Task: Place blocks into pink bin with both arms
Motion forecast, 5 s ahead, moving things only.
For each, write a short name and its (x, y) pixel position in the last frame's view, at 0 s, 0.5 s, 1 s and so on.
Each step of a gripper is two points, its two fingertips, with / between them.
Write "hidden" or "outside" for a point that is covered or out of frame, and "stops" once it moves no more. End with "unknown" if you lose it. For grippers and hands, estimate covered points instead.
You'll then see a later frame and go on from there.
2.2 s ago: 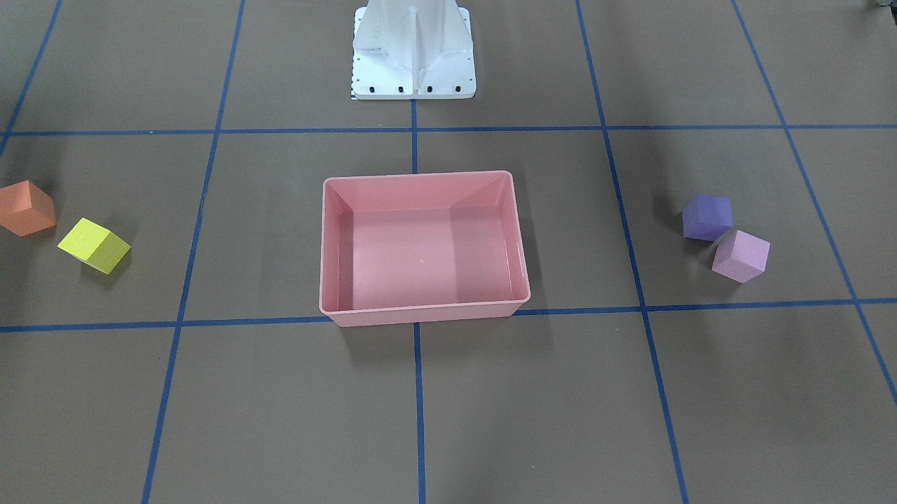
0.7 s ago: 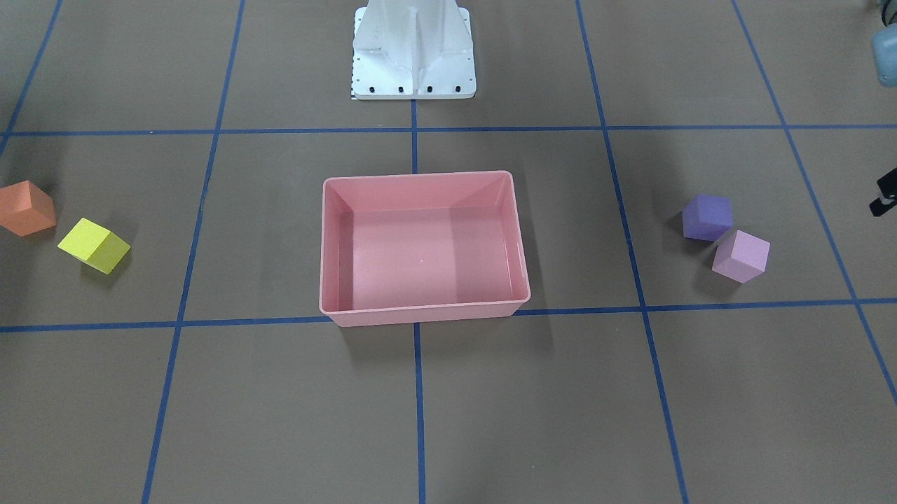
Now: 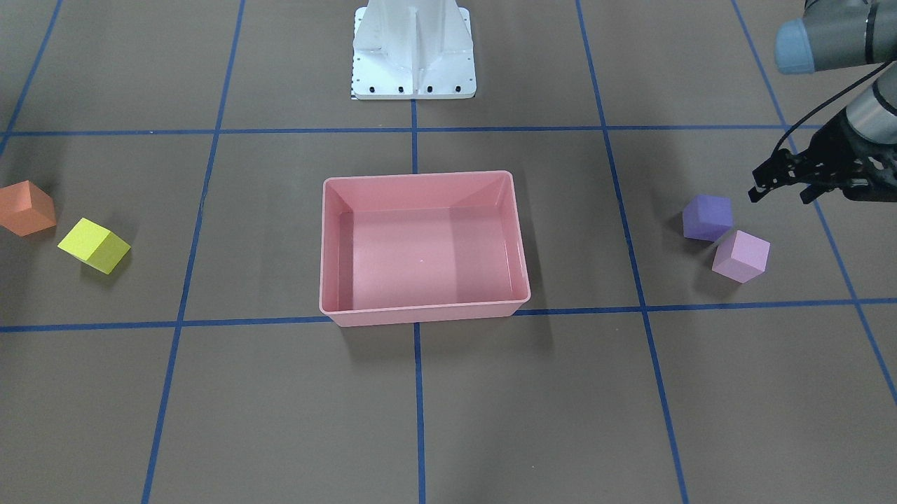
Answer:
purple block: (706, 217) (706, 217) (706, 217) (709, 215) (714, 211) (719, 207) (718, 205) (695, 215) (618, 216) (517, 214) (430, 212)
robot's left gripper: (802, 201)/(753, 199) (754, 199)/(709, 200) (744, 203)/(699, 205) (736, 206)/(691, 208) (725, 210)/(686, 211) (725, 203)/(696, 204) (739, 192)/(711, 192) (718, 204)/(691, 206) (635, 202)/(606, 209) (510, 190)/(480, 198) (435, 199)/(404, 211)
robot's right gripper: outside outside outside outside outside outside outside outside (40, 242)/outside (69, 245)/(19, 244) (96, 242)/(46, 241)

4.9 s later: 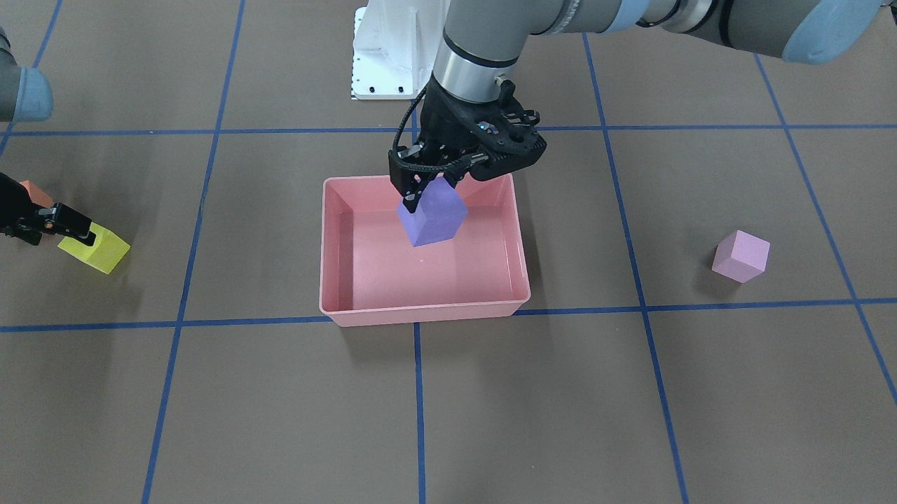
purple block: (432, 211) (422, 214) (412, 216) (402, 218) (396, 215) (387, 226) (378, 243) stops
yellow block: (94, 245) (94, 243) (95, 240) (95, 238) (70, 236) (42, 236) (58, 235) (147, 227) (237, 218) (351, 199) (401, 200)
robot's left gripper: (444, 199)/(412, 210) (416, 203)/(385, 215) (414, 206)/(383, 217) (410, 206)/(380, 217) (406, 203)/(375, 214) (403, 197)/(369, 208) (419, 192)/(362, 206) (538, 213)/(478, 221) (717, 248)/(656, 250) (798, 251)/(738, 245) (805, 264)/(750, 248)
robot's right gripper: (93, 242)/(43, 242) (109, 241)/(60, 241) (123, 238)/(74, 239) (122, 239)/(78, 239) (108, 241)/(69, 241) (59, 239)/(24, 239) (37, 242)/(5, 243) (100, 243)/(61, 245) (270, 216)/(223, 217) (386, 192)/(340, 194) (435, 195)/(392, 196)

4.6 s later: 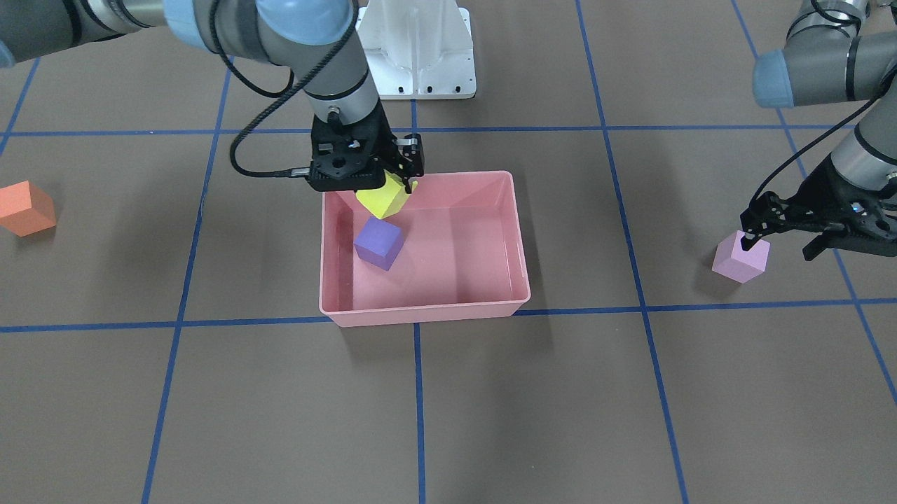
yellow block: (384, 193) (407, 202) (421, 209) (427, 212) (429, 210) (432, 208) (436, 209) (443, 212) (450, 216) stops
light pink block: (740, 256) (740, 256) (740, 256) (740, 256) (740, 256) (740, 256) (745, 257) (760, 258) (774, 259) (790, 258) (782, 247)
robot's left gripper: (803, 256)/(744, 247) (805, 263)/(751, 247) (805, 254)/(753, 238) (773, 250)/(724, 236) (763, 250)/(714, 237) (770, 252)/(722, 237) (777, 258)/(727, 245) (776, 260)/(729, 249) (766, 259)/(738, 252) (821, 258)/(791, 254) (813, 244)/(786, 244)
robot's right gripper: (407, 191)/(362, 193) (437, 197)/(394, 198) (447, 212)/(405, 215) (451, 213)/(409, 215) (453, 211)/(411, 213) (456, 208)/(414, 210) (459, 210)/(418, 212) (475, 206)/(423, 207) (481, 198)/(428, 200) (423, 204)/(365, 201) (268, 227)/(202, 230)

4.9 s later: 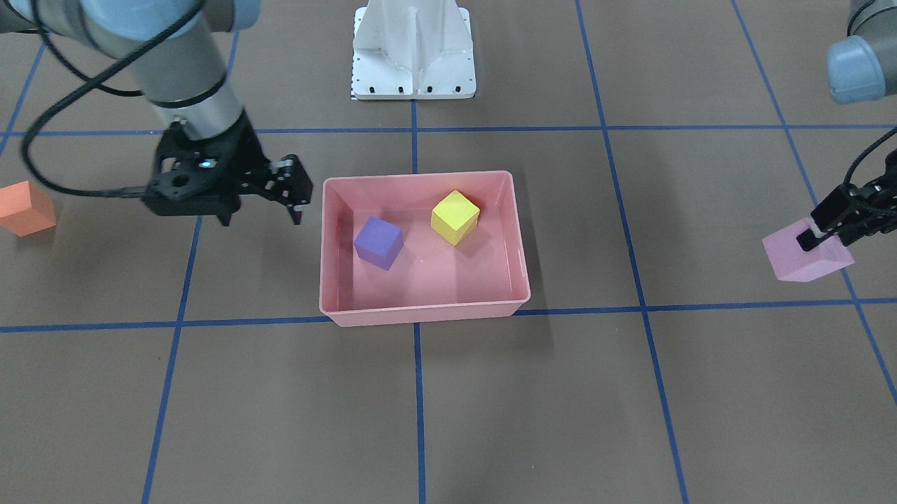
light pink block: (807, 249) (648, 236) (493, 224) (481, 229) (470, 233) (464, 235) (457, 241) (444, 255) stops
orange block: (25, 207) (25, 207) (25, 207) (25, 207) (25, 207) (25, 207) (22, 210) (30, 216) (84, 218) (137, 220) (243, 231)
robot's left gripper: (826, 247)/(799, 246) (654, 219)/(627, 224) (510, 216)/(483, 221) (486, 226)/(458, 232) (481, 227)/(453, 234) (480, 228)/(452, 234) (489, 222)/(442, 229) (496, 220)/(441, 224) (570, 228)/(514, 226) (662, 239)/(604, 233) (694, 243)/(635, 239)
robot's right gripper: (298, 222)/(233, 224) (116, 240)/(43, 252) (13, 224)/outside (5, 220)/outside (35, 202)/outside (47, 192)/outside (41, 197)/outside (22, 203)/outside (8, 212)/outside (147, 211)/(111, 216) (351, 203)/(320, 201)

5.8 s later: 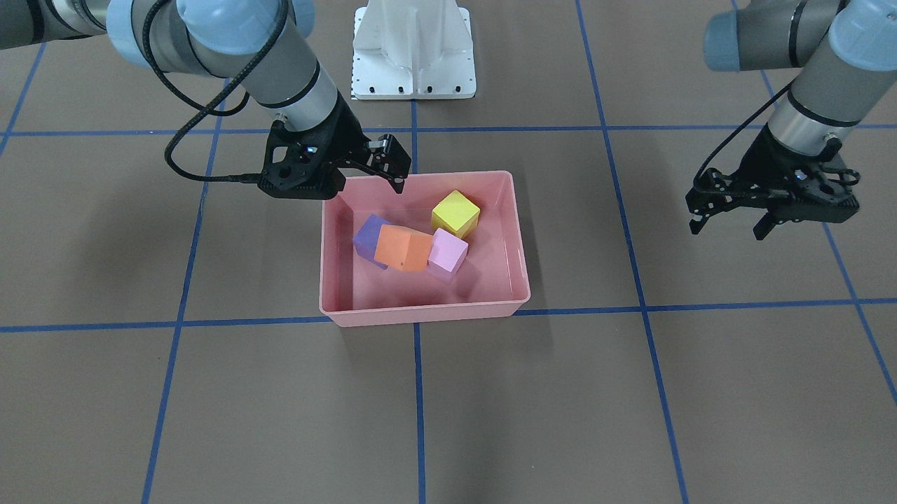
orange block: (404, 248) (400, 263) (397, 273) stops
robot's left gripper: (751, 238)/(691, 231) (837, 240)/(778, 240) outside/(876, 213) outside outside outside outside outside outside stops
robot's right gripper: (399, 192)/(347, 190) (277, 217)/(218, 219) (40, 227)/outside outside outside outside outside outside outside stops

